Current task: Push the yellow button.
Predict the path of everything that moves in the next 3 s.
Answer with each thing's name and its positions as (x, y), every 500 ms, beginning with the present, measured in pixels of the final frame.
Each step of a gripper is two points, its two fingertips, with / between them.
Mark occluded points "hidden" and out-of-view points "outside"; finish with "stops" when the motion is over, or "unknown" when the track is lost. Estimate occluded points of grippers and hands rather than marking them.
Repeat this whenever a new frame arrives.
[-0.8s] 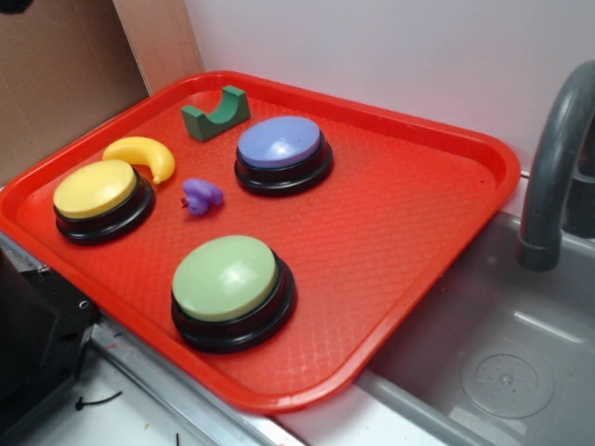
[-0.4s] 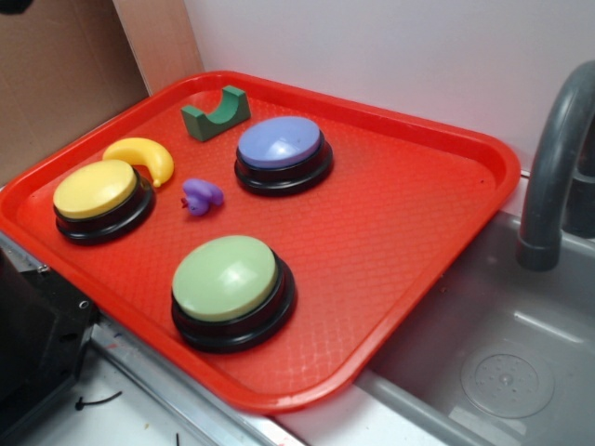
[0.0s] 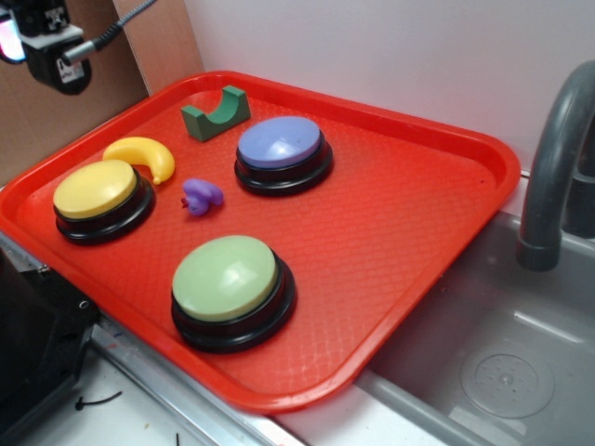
robot's right gripper: (28, 60)/(75, 82) (62, 133)/(106, 163) (78, 168)/(120, 197) (84, 168)/(126, 195) (61, 144)/(107, 171) (53, 126)/(100, 154) (48, 110)/(96, 138)

